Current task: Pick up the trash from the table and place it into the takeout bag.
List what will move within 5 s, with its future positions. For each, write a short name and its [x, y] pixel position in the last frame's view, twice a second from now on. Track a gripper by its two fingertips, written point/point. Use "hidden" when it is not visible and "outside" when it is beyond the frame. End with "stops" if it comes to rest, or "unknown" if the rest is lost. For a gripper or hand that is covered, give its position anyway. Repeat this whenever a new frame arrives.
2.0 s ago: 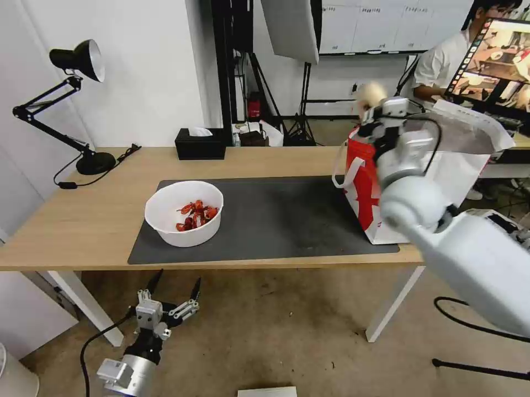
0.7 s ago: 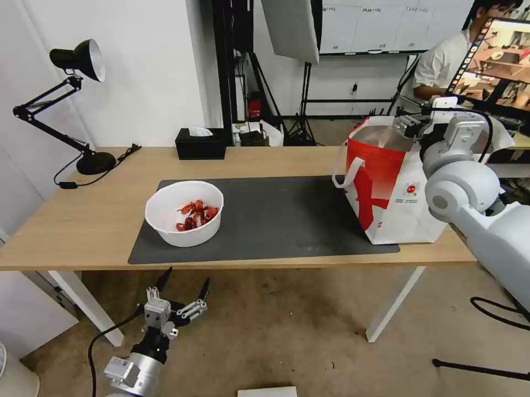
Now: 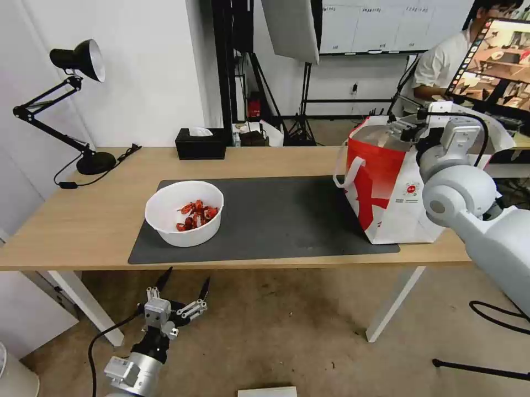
robot's left gripper: [170, 269]/[209, 279] [167, 266]/[206, 275] [156, 267]/[197, 275] [158, 269]/[198, 277] [158, 271]/[199, 279] [160, 273]/[200, 281] [145, 245]/[185, 251] [116, 199]/[155, 201] [128, 200]/[160, 197] [129, 215]/[160, 210] [139, 219]/[167, 212]
robot's right gripper: [436, 111]/[390, 113] [396, 130]/[354, 135] [372, 187]/[332, 196] [374, 242]/[336, 245] [374, 265]/[336, 266] [371, 269]/[334, 270] stops

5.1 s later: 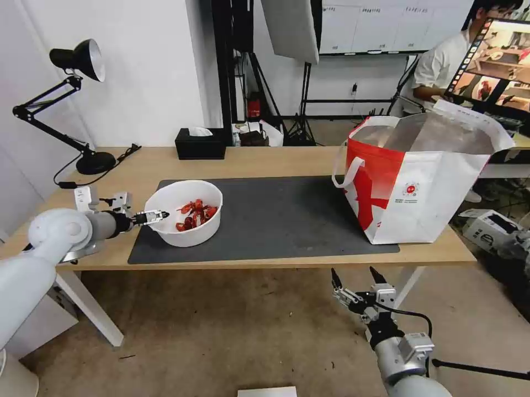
white bowl of crayfish shells: [184, 213] [184, 216] [185, 211] [185, 180] [181, 164] [226, 145] [285, 117] [342, 84] [383, 73] [395, 83] [402, 97]
robot's left gripper: [139, 219]/[168, 213] [148, 217]/[164, 214] [156, 209]/[156, 209] [154, 185]/[154, 185] [146, 148]/[146, 148] [192, 124]/[192, 124] [248, 93]/[249, 93] [305, 60]/[305, 60] [338, 56]/[338, 56] [365, 72]/[366, 72] [370, 81]/[370, 81]

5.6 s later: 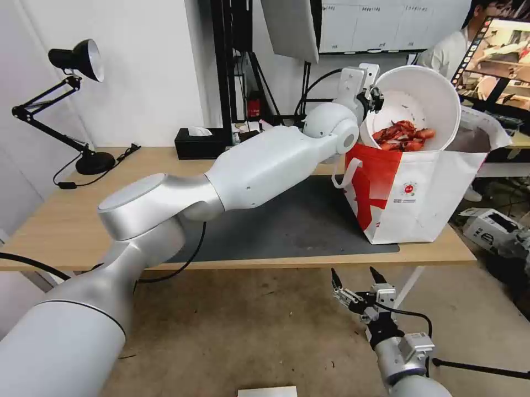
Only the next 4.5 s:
white bowl of crayfish shells: [410, 113] [401, 134] [392, 156] hidden hidden hidden hidden hidden hidden hidden
robot's left gripper: [377, 90]/[378, 90] [384, 114]/[384, 114] [384, 122]/[398, 125] [376, 122]/[412, 128] [359, 100]/[401, 106] [292, 101]/[331, 110] [217, 148]/[253, 154] [180, 182]/[217, 188] [134, 241]/[177, 241] [127, 260]/[171, 258]

